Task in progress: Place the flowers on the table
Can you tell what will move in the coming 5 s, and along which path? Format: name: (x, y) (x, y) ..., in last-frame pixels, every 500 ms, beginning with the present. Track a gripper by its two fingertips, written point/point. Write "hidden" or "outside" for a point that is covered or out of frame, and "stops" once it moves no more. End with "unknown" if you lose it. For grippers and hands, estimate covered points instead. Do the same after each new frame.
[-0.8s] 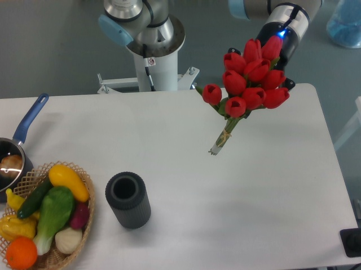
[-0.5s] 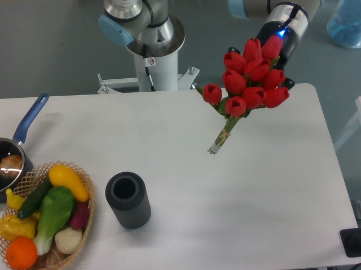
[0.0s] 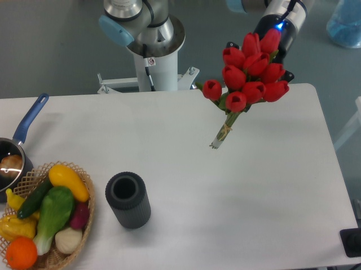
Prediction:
red tulip bouquet: (248, 80) (244, 85) (240, 94) (229, 121) (215, 157) (209, 175) (206, 180) (205, 182) (206, 185) (214, 192) (216, 192)
gripper: (246, 108)/(226, 97) (247, 109)/(226, 100) (249, 114)/(228, 109) (244, 124)/(225, 122) (229, 154)/(213, 152) (225, 169)/(211, 165) (218, 176)/(205, 172) (218, 178)/(204, 174) (217, 180)/(204, 176) (231, 184)/(202, 175) (247, 169)/(214, 164)

